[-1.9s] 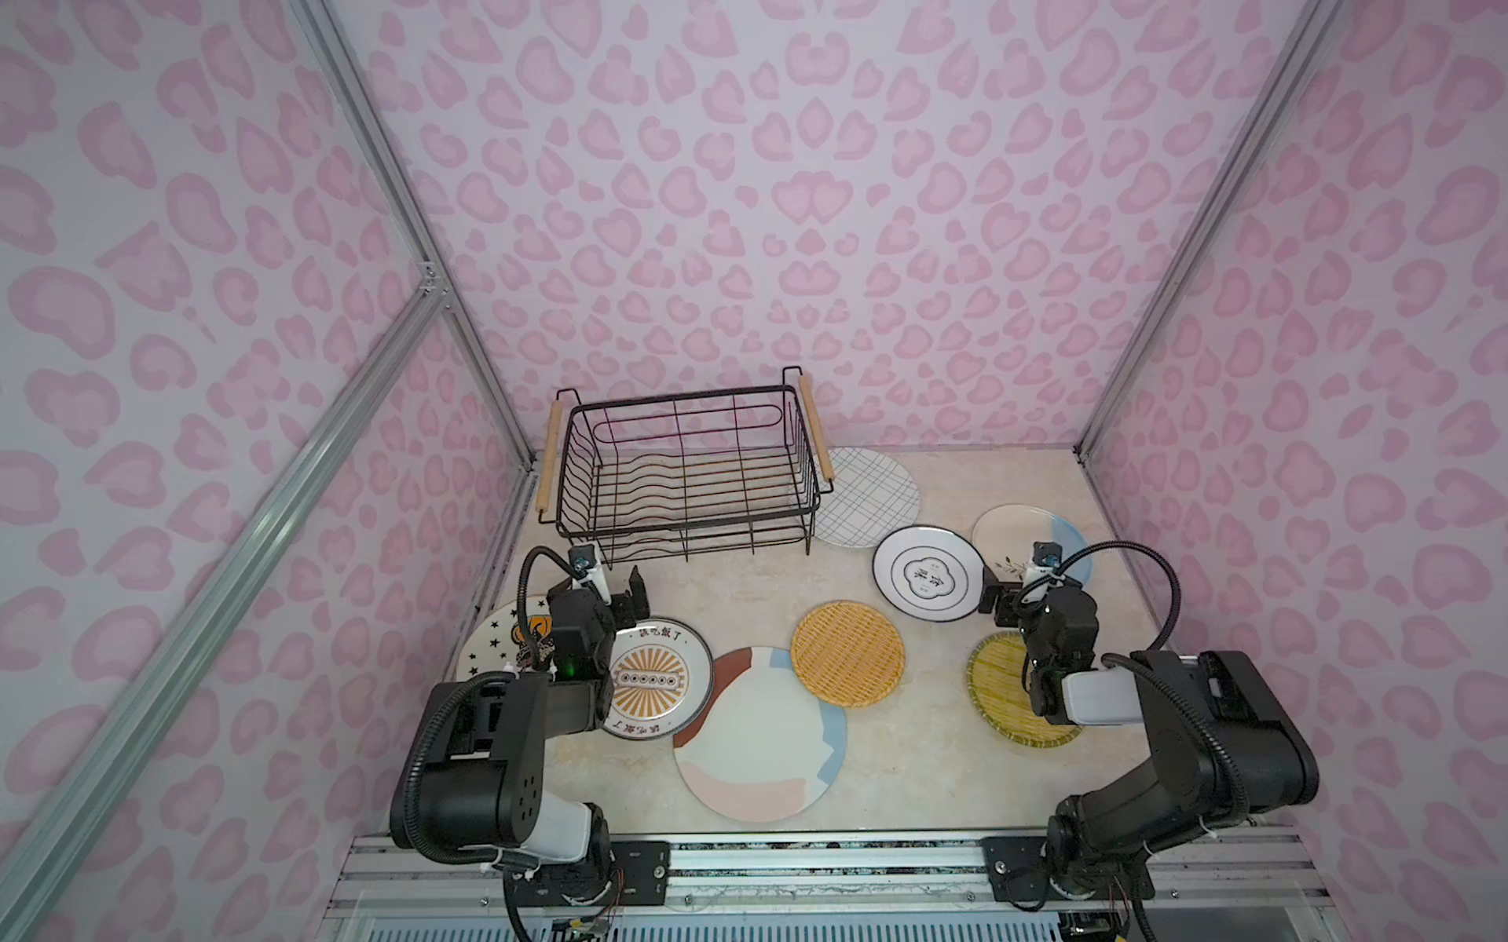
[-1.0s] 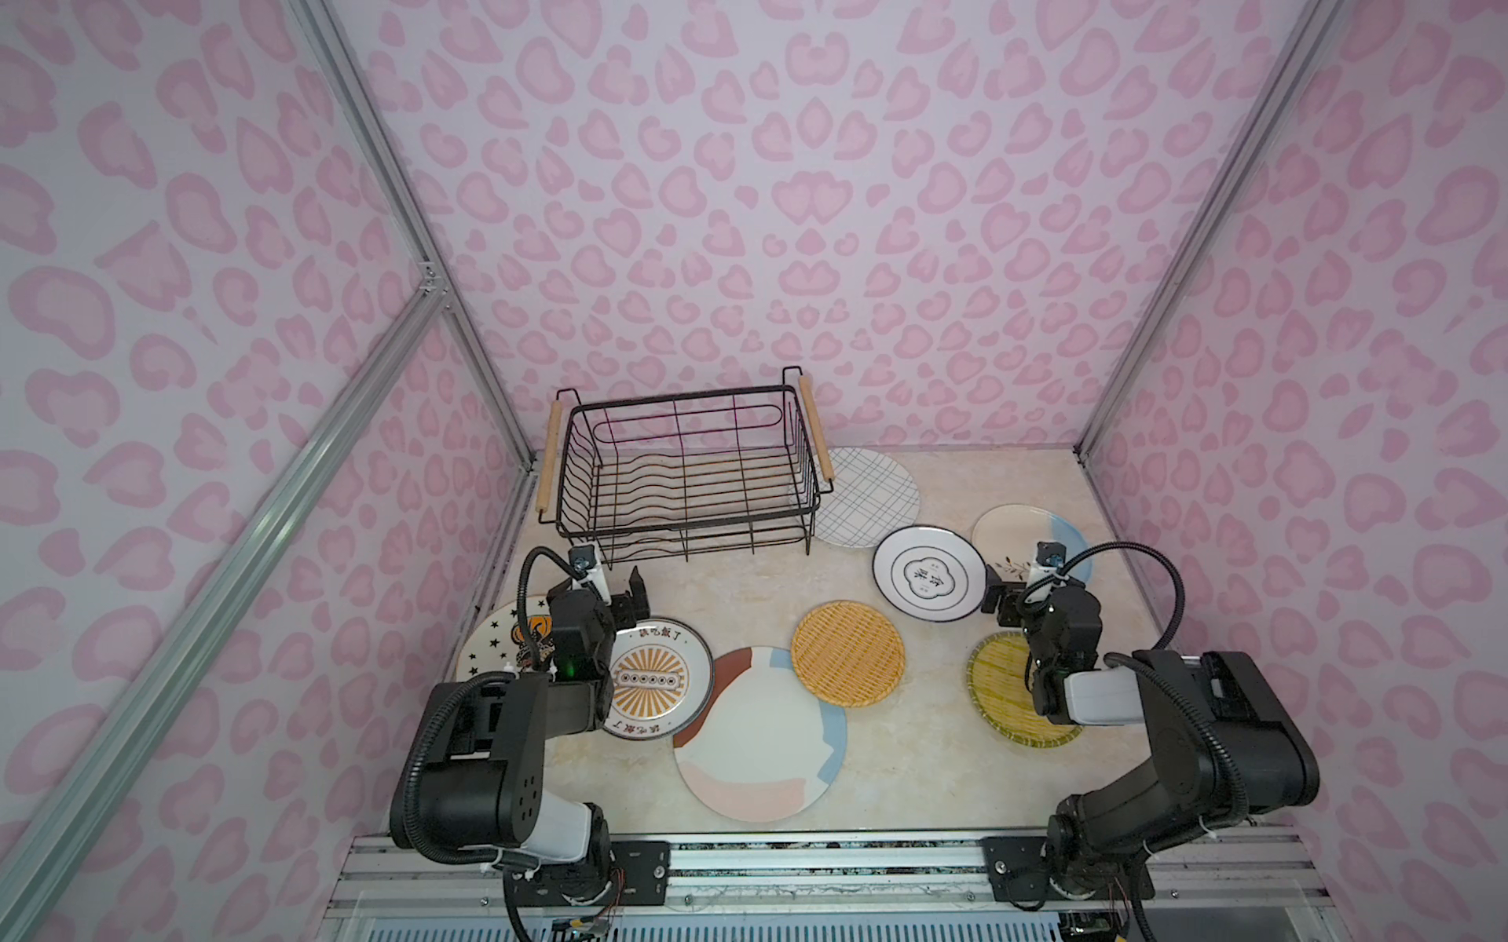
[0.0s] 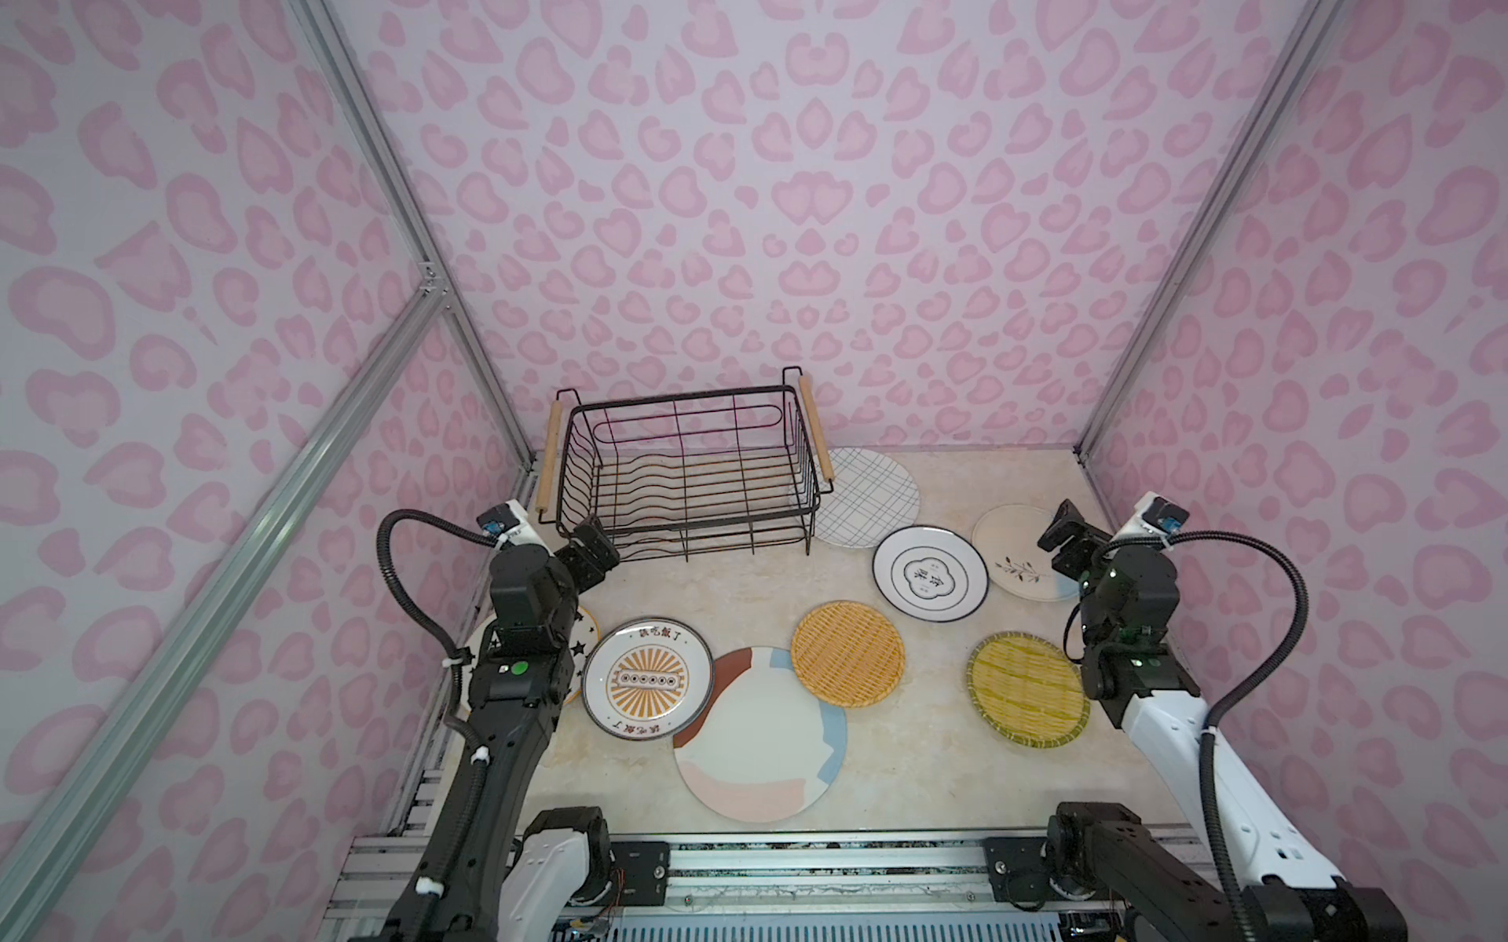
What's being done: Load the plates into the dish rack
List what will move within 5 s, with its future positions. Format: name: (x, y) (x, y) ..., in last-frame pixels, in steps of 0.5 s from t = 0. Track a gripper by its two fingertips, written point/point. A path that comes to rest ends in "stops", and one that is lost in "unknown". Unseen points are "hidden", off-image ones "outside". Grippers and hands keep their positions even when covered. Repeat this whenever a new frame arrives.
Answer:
yellow woven plate with green rim: (1027, 688) (1027, 688) (1026, 687) (1004, 677) (977, 668) (966, 661) (979, 665) (996, 640) (951, 612) (891, 586) (840, 568)
robot's left gripper: (541, 550)/(596, 518) (622, 582)/(668, 566) (673, 601)/(715, 594) (671, 597)/(713, 591) (671, 596)/(713, 591) (671, 596)/(714, 591) (674, 597)/(715, 591) (677, 600)/(717, 591) (677, 590)/(719, 584) (763, 506)/(808, 541) (801, 487)/(829, 530)
robot's right gripper: (1066, 505)/(1128, 537) (1086, 626)/(1127, 680) (1066, 683)/(1092, 740) (1043, 672)/(1063, 711) (1001, 688)/(1014, 711) (1003, 698)/(1007, 705) (1016, 693)/(1017, 696) (1035, 659)/(1037, 662) (1009, 602)/(1012, 604) (923, 544)/(926, 543) (889, 557)/(891, 556)

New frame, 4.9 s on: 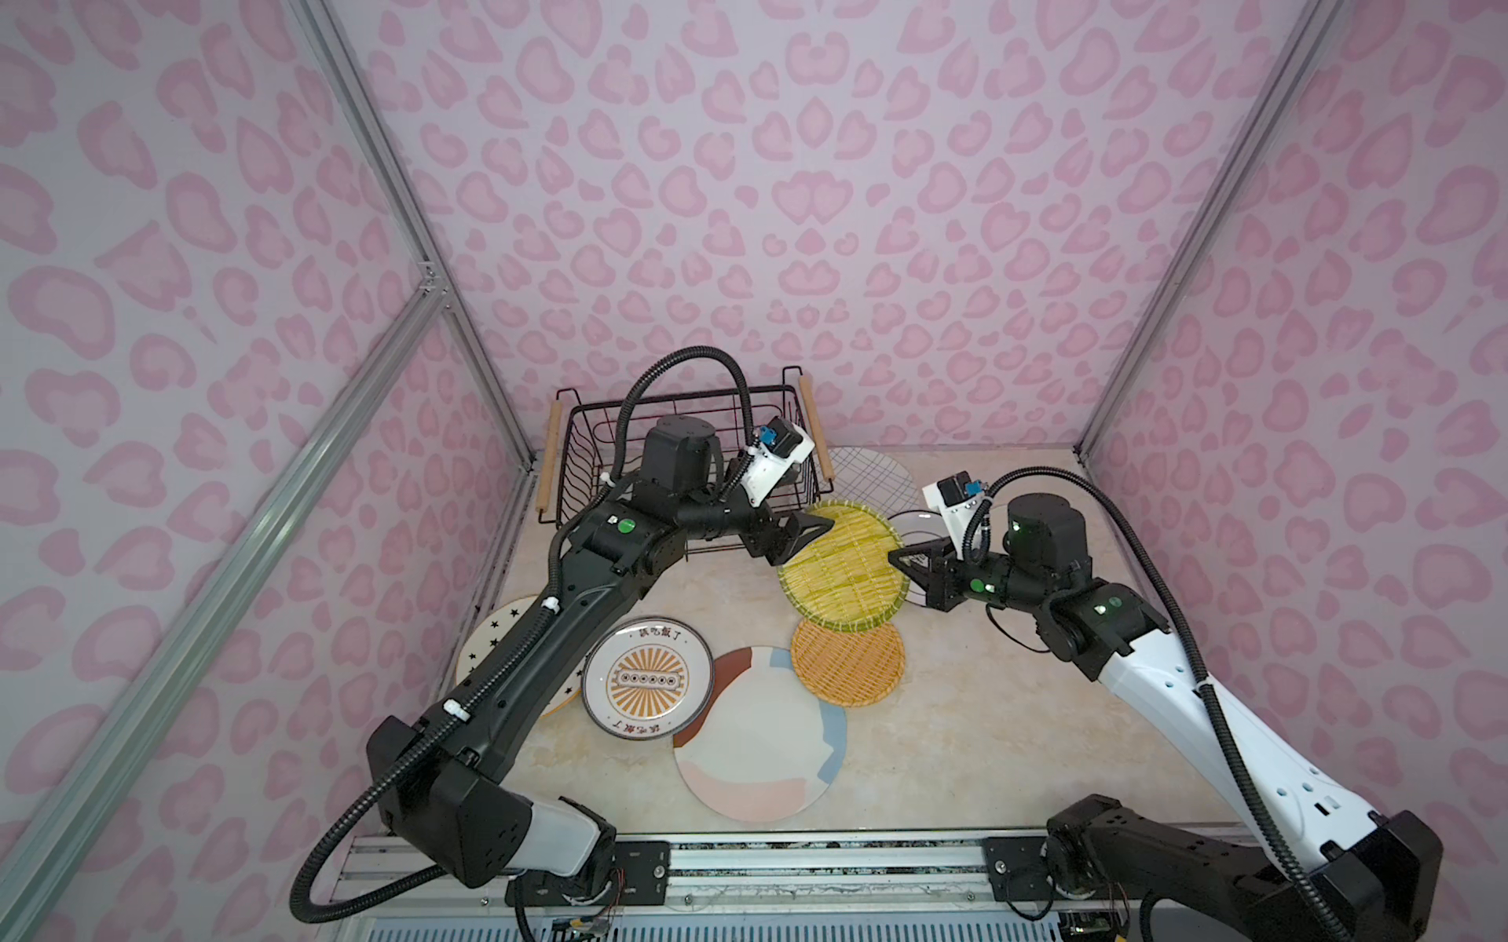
yellow woven plate with green rim: (844, 565) (827, 579) (825, 587) (823, 600) (809, 529) (738, 465) (669, 429) (652, 434) stops
robot's left gripper: (797, 477)/(831, 524) (805, 500)/(828, 540) (809, 525)/(821, 550) (816, 563)/(818, 567) (803, 506)/(806, 511) (704, 418)/(710, 422) (648, 421)/(652, 425) (632, 435)/(635, 439) (636, 412)/(638, 417) (647, 436)/(649, 441) (648, 437)/(651, 445)
robot's right gripper: (891, 556)/(893, 554) (876, 564)/(878, 562) (873, 570)/(875, 568) (873, 580)/(875, 578) (878, 582)/(911, 552) (880, 584)/(923, 555) (862, 588)/(906, 566) (839, 600)/(882, 581) (816, 607)/(857, 590) (802, 618)/(842, 601) (802, 617)/(842, 599)

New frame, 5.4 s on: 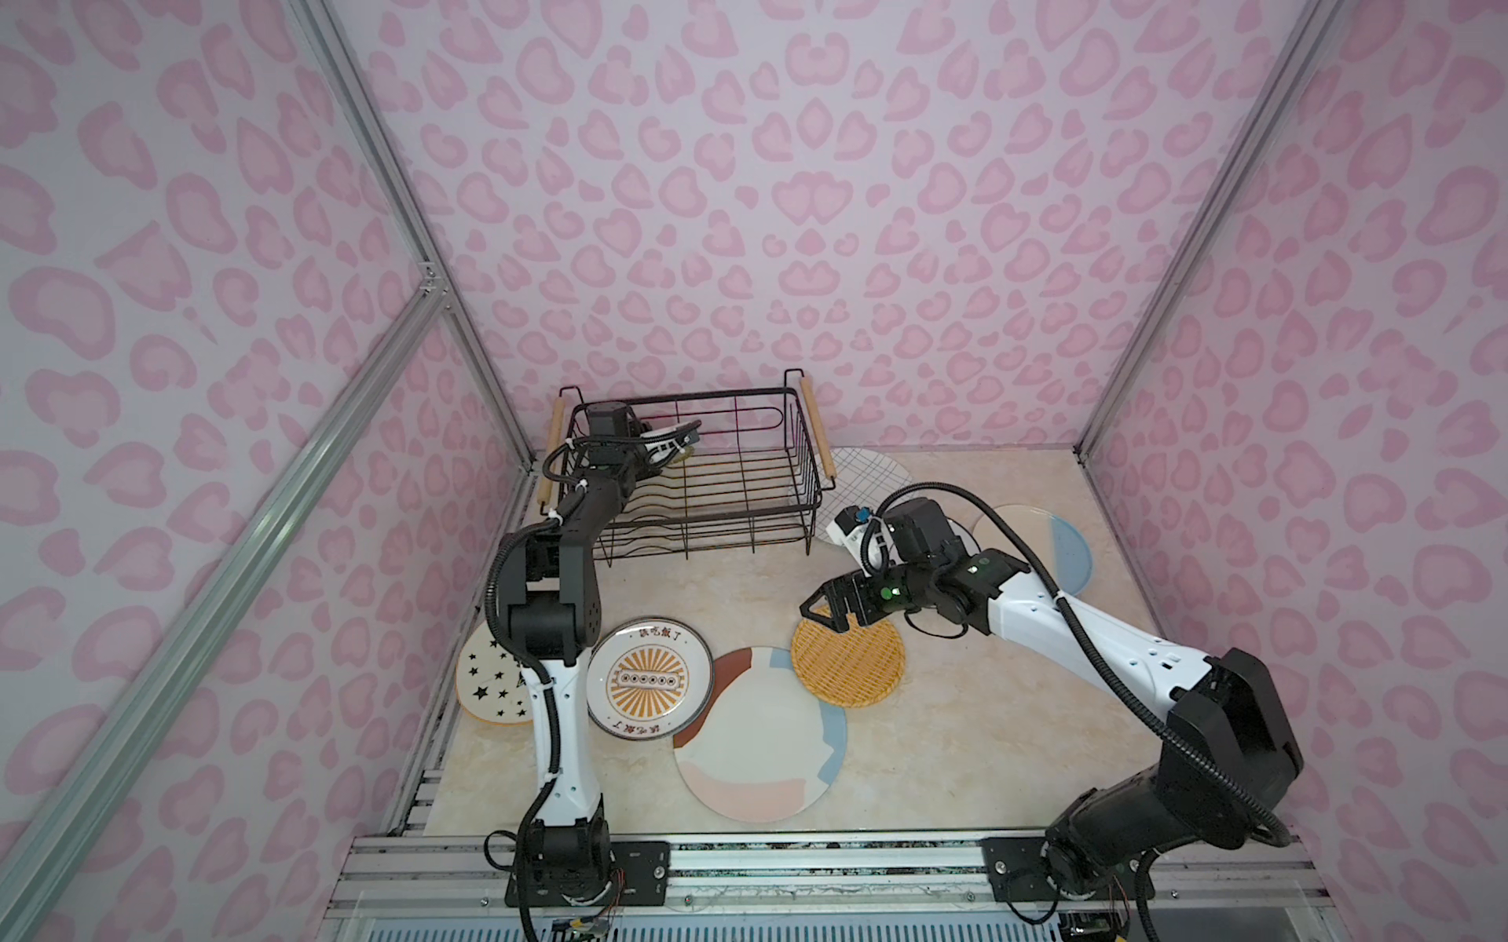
black wire dish rack: (690, 471) (688, 473) (688, 473) (688, 472) (688, 472) (688, 473) (685, 473) (679, 475) (678, 484) (678, 495) (676, 502)
robot's left gripper: (649, 425)/(656, 442) (634, 396)/(651, 422) (610, 375)/(646, 407) (612, 410)/(655, 436) (590, 427)/(645, 432) (515, 387)/(582, 371) (502, 507)/(542, 466) (532, 496)/(541, 481) (533, 494)/(540, 484) (527, 509)/(535, 499) (527, 516)/(535, 506)
robot's right gripper: (803, 610)/(842, 593) (807, 607)/(847, 588) (827, 554)/(876, 541) (818, 460)/(868, 457) (806, 458)/(848, 458) (795, 455)/(823, 459) (798, 461)/(818, 464) (798, 468)/(807, 470) (802, 482)/(811, 485) (800, 496)/(809, 498) (802, 501)/(811, 503)

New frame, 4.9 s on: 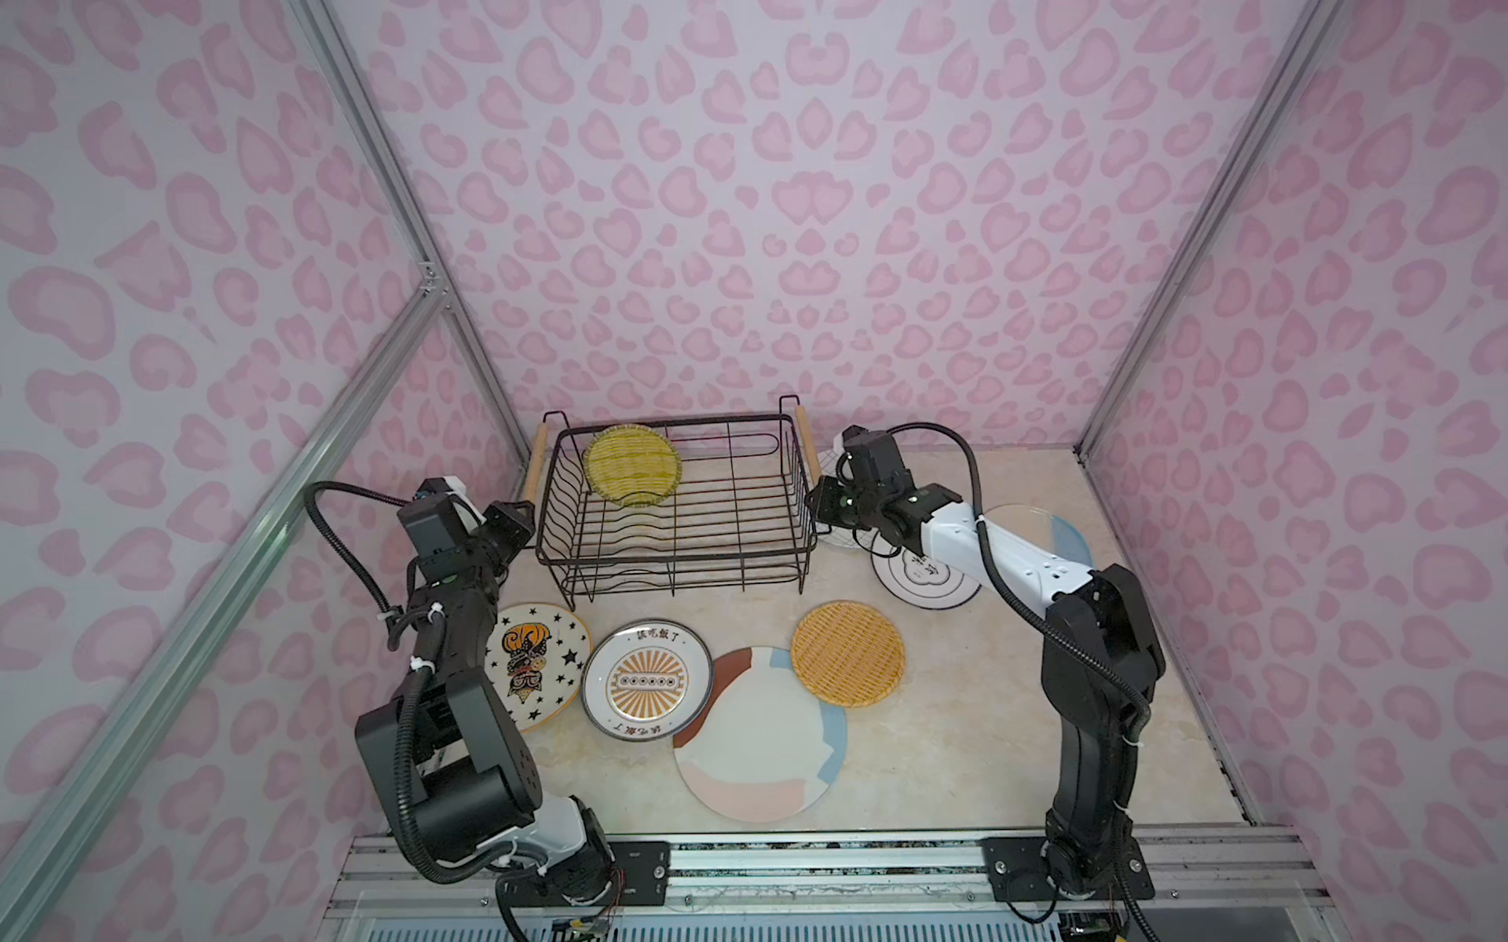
robot's left gripper: (526, 514)/(534, 505) (524, 522)/(532, 512) (515, 533)/(525, 517) (510, 546)/(532, 508) (495, 535)/(524, 485) (491, 538)/(523, 489) (514, 496)/(552, 455) (693, 506)/(734, 500) (752, 549)/(791, 557) stops
robot's right gripper: (801, 500)/(810, 503) (801, 501)/(810, 503) (787, 506)/(806, 510) (774, 497)/(809, 504) (811, 462)/(852, 470) (844, 484)/(885, 492) (888, 494)/(929, 508) (973, 529)/(1005, 557) (1032, 564)/(1055, 597) (962, 577)/(986, 602) (948, 578)/(964, 597)

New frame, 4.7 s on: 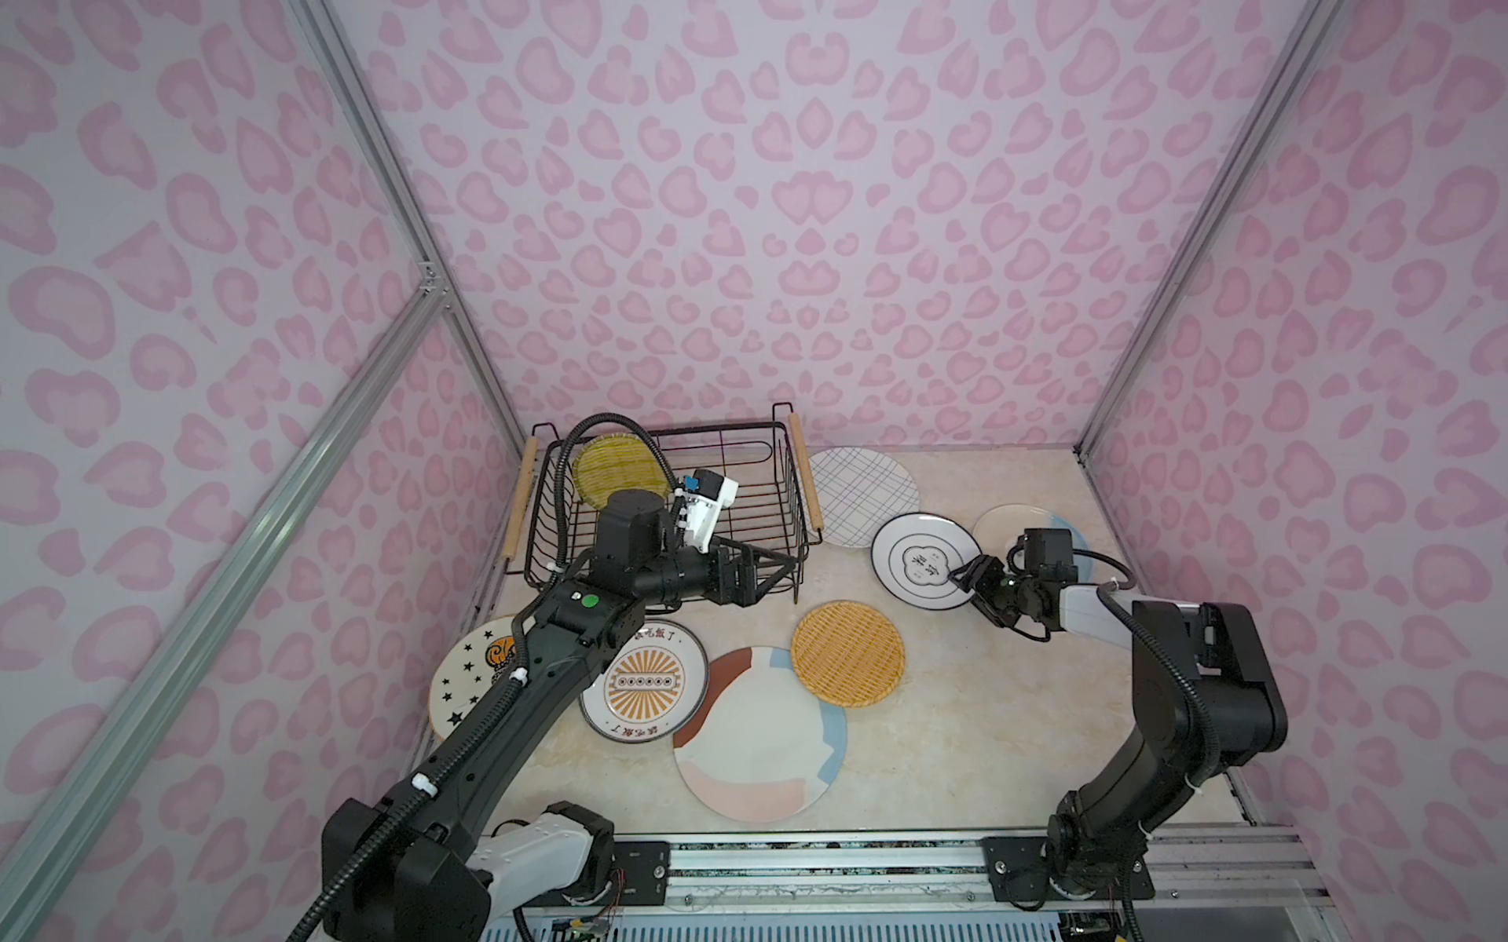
white plate with dark rim: (926, 560) (919, 558) (909, 560) (900, 563) (896, 528) (891, 494) (879, 477) (855, 487) (832, 497) (825, 504) (817, 511)
robot's left gripper: (754, 551)/(793, 563) (754, 555)/(793, 567) (753, 556)/(793, 569) (750, 555)/(791, 568) (754, 555)/(793, 568) (758, 546)/(793, 562) (740, 451)/(789, 485) (752, 419)/(785, 446) (778, 437)/(790, 449) (778, 452)/(790, 463) (778, 463)/(782, 468)
robot's right gripper: (951, 577)/(972, 600) (950, 577)/(961, 594) (946, 570)/(953, 582) (943, 572)/(945, 576) (961, 531)/(962, 533) (982, 480)/(983, 481) (932, 461)/(934, 460) (905, 457)/(907, 456) (889, 465)/(891, 464) (881, 470)/(882, 468) (870, 480)/(872, 478)

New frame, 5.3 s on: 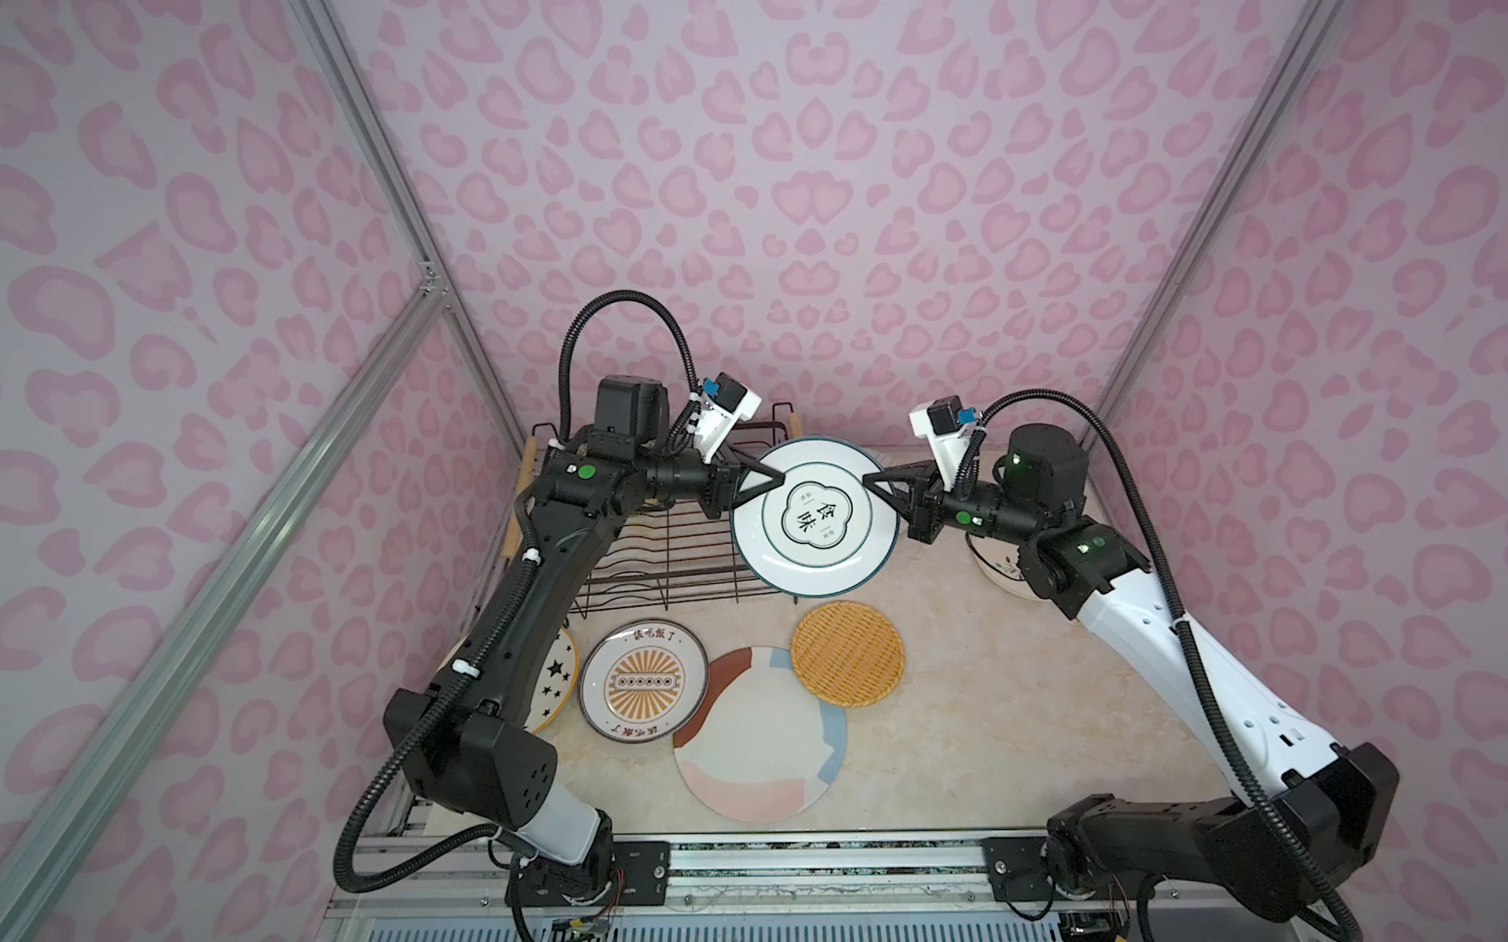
white plate with dark rim: (813, 516) (773, 487) (732, 459) (682, 460) (638, 474) (621, 473) (624, 477) stops
robot's left gripper: (780, 474)/(784, 480) (781, 475)/(784, 478) (724, 435)/(728, 438) (647, 426)/(652, 431) (626, 451)/(628, 455) (618, 452)/(620, 456) (627, 459)/(629, 464) (627, 463)/(628, 468) (632, 468)/(633, 473) (631, 466)/(632, 472) (620, 453)/(625, 471)
robot's right gripper: (865, 478)/(867, 476) (859, 481)/(869, 472) (859, 497)/(898, 467) (840, 539)/(878, 511) (814, 562)/(851, 540) (796, 578)/(831, 560) (788, 582)/(822, 566) stops

